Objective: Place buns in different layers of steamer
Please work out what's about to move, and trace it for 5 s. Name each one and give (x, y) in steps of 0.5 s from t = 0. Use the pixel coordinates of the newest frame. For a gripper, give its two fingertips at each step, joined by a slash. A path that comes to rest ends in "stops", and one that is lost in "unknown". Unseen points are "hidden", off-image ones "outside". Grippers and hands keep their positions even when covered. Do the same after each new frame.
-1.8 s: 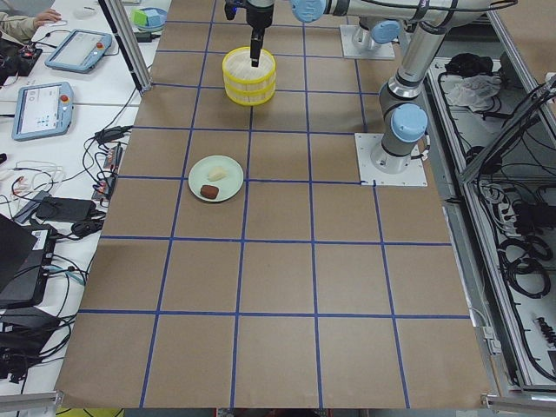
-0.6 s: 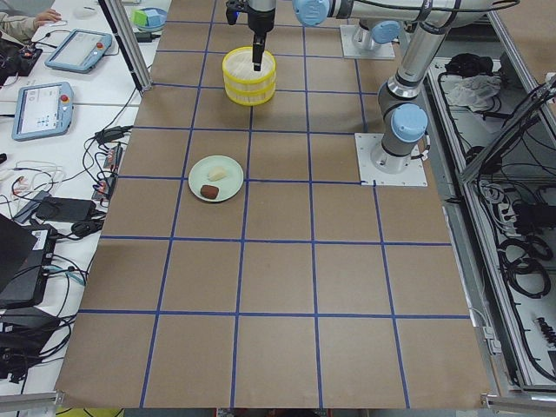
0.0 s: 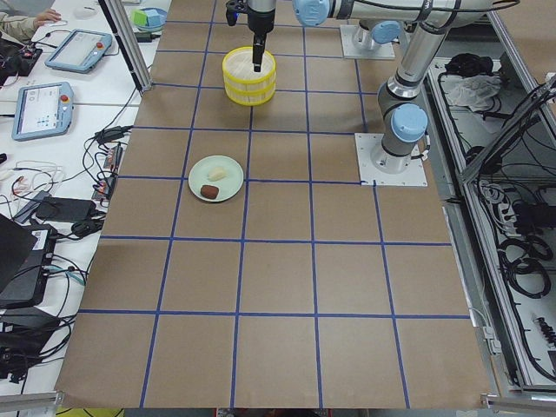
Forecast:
white bun: (217, 174) (217, 174) (217, 174) (217, 174) (217, 174) (217, 174) (216, 173) (208, 162) (205, 139) (214, 101) (231, 78)
yellow steamer layer: (249, 70) (249, 70) (249, 70) (249, 70) (249, 70) (250, 68) (252, 57) (257, 29) (262, 12) stops
robot's left gripper: (257, 72)/(260, 55) (257, 82)/(258, 64) (255, 116)/(252, 97) (239, 143)/(235, 124) (225, 166)/(222, 147) (222, 179)/(219, 161) (223, 184)/(220, 168) (214, 176)/(213, 172) (207, 145)/(207, 143) (217, 105)/(217, 103) (235, 79)/(235, 77)
robot's right gripper: outside outside outside (255, 32)/(255, 20) (252, 54)/(253, 44) (254, 55)/(254, 53) (254, 40)/(255, 39) (260, 7)/(260, 6) outside stops

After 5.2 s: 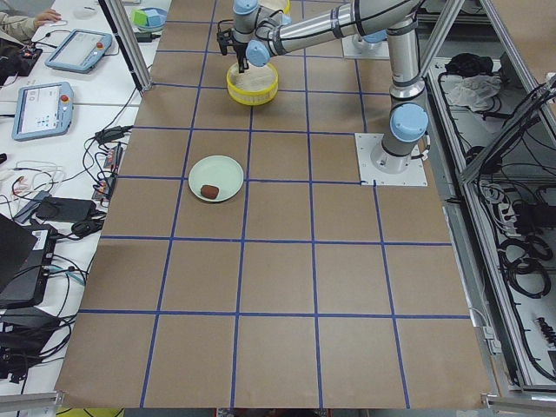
white bun: (238, 69) (244, 72) (251, 77) (257, 82) hidden hidden hidden hidden hidden hidden hidden
yellow steamer layer: (263, 10) (263, 10) (262, 14) (260, 22) (255, 44) (252, 61) (251, 66) stops
robot's left gripper: (241, 74)/(241, 72) (249, 74)/(247, 64) (251, 74)/(247, 58) (237, 87)/(234, 70) (222, 121)/(223, 104) (220, 157)/(224, 139) (216, 186)/(223, 168) (209, 199)/(219, 182) (204, 198)/(214, 181) (205, 198)/(215, 182) (207, 197)/(213, 186)
robot's right gripper: outside outside outside (259, 13)/(259, 12) (256, 38)/(256, 37) (255, 50)/(255, 49) (255, 52)/(255, 51) stops

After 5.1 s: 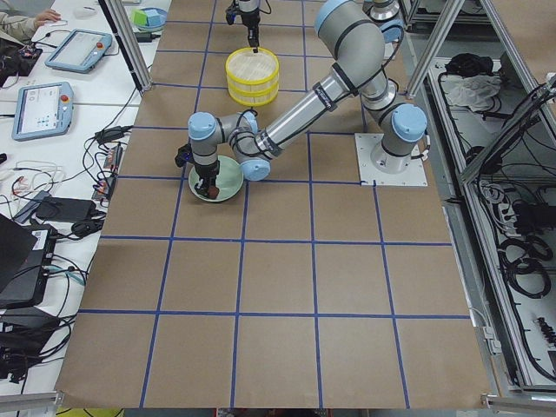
brown bun: (210, 191) (207, 183) (209, 165) (220, 122) (232, 79) (243, 58) (249, 61) (248, 69) stops
robot's left gripper: (207, 197)/(213, 186) (207, 192)/(209, 188) (200, 164)/(201, 162) (202, 108)/(203, 106) (225, 67)/(225, 65) (246, 59)/(245, 55) (250, 65)/(247, 50) (246, 65)/(244, 47) (232, 72)/(235, 53) (234, 83)/(235, 63) (247, 77)/(249, 58)
robot's right gripper: (256, 54)/(257, 50) (261, 23)/(264, 11) outside stops

